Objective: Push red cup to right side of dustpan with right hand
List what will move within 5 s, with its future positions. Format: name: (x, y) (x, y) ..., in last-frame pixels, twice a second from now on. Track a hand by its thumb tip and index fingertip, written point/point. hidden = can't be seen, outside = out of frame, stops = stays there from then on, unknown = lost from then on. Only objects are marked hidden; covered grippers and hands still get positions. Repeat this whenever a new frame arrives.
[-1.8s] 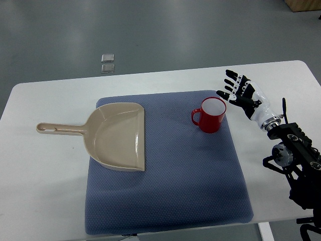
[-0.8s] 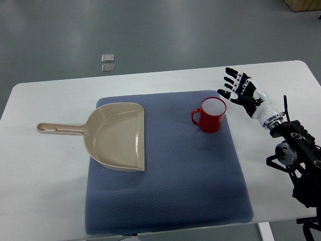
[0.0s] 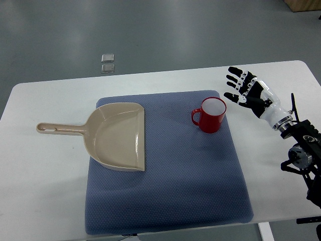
red cup: (210, 115) (210, 115) (210, 115) (210, 115) (210, 115) (209, 115) (208, 116) (205, 117) (198, 120) (192, 122) (189, 123)
right robot hand: (224, 94)/(229, 68) (219, 108)/(221, 81) (218, 113)/(220, 87) (213, 116)/(216, 90) (210, 118)/(212, 92) (207, 120)/(209, 94) (204, 121)/(206, 95) (198, 123)/(201, 97) (191, 125)/(194, 99) (185, 126)/(188, 101) (182, 128)/(185, 102)

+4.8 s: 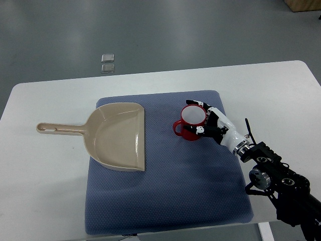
red cup: (191, 123) (187, 124) (184, 126) (178, 129) (172, 132) (165, 136) (159, 141) (156, 144) stops
right robot hand: (184, 127)/(186, 101) (181, 129)/(183, 103) (178, 132)/(179, 105) (173, 135)/(173, 108) (168, 139)/(167, 111) (162, 144)/(160, 115) (156, 150)/(152, 119) (152, 154)/(148, 123) (150, 154)/(145, 123) stops

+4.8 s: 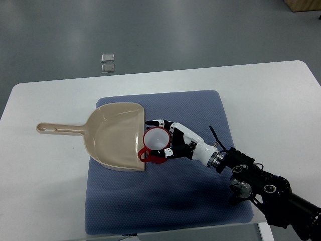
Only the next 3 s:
right robot hand: (150, 153)/(145, 123) (150, 153)/(145, 123) (151, 152)/(146, 122) (160, 148)/(155, 118) (171, 142)/(166, 112) (182, 127)/(181, 99) (199, 105)/(205, 81)

